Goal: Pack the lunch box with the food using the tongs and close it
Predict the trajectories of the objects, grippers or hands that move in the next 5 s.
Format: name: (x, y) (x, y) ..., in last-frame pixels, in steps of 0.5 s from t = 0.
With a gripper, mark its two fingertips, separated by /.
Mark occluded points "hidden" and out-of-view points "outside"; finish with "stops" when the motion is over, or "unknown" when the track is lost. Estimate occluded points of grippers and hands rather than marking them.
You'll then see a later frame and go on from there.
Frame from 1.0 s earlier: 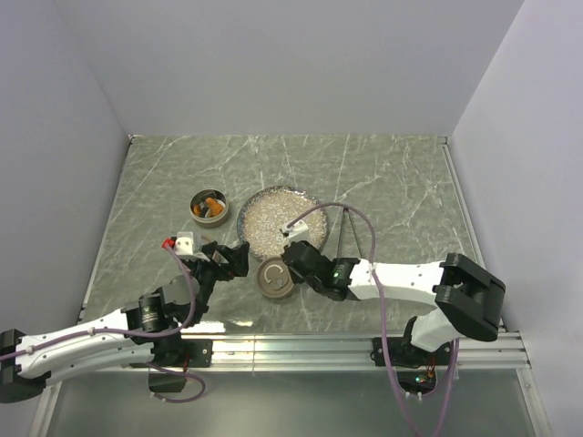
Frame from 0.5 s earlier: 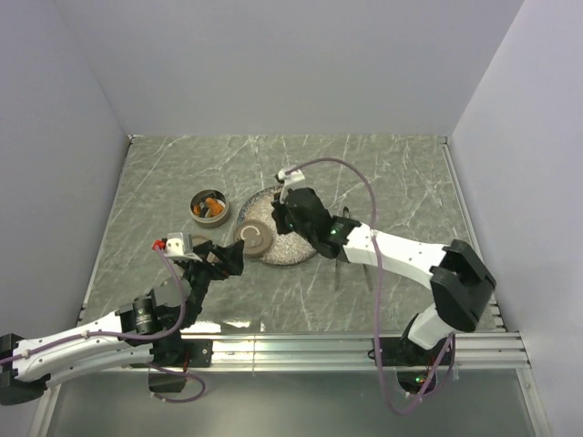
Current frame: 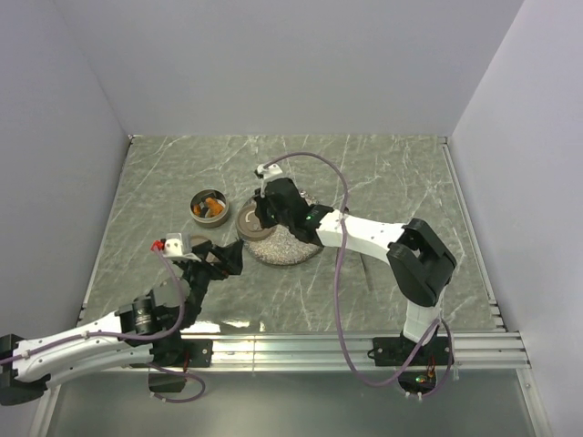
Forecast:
brown round lid with white mark: (255, 221) (256, 222) (257, 222) (257, 222) (260, 224) (261, 224) (251, 217) (233, 211) (219, 207) (212, 205) (210, 203)
robot's left gripper: (211, 240)/(240, 239) (223, 230)/(251, 227) (231, 225)/(253, 222) (231, 224)/(245, 220) (238, 223)/(243, 221) (241, 222)/(242, 222) (233, 215)/(234, 215) (209, 209)/(209, 208) (196, 207)/(197, 207) (189, 207)/(190, 206) (188, 206)/(189, 205)
robot's right gripper: (257, 212)/(257, 212) (281, 216)/(284, 215) (297, 221)/(301, 220) (300, 220)/(304, 219) (301, 219)/(304, 218) (300, 218)/(303, 218) (301, 219)/(304, 218) (301, 222)/(304, 221) stops

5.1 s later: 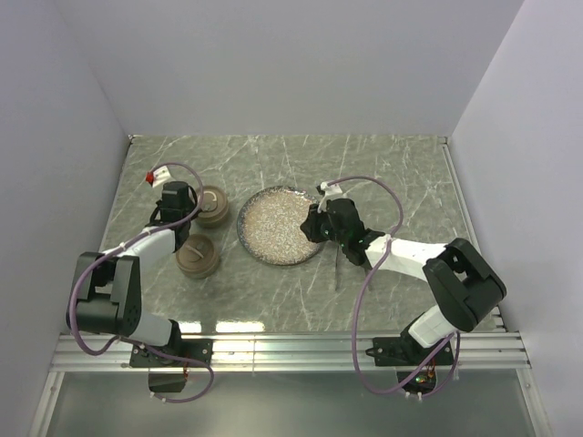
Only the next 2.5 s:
robot's left gripper: (188, 205)/(188, 205) (187, 205)/(187, 205) (186, 205)/(187, 205) (185, 206)/(191, 202) (180, 200)/(194, 193) (154, 208)/(172, 200)
robot's right gripper: (301, 226)/(304, 225) (302, 226)/(305, 225) (303, 226)/(306, 225) (305, 226)/(308, 225) (317, 222)/(322, 221) (373, 218)/(380, 218)

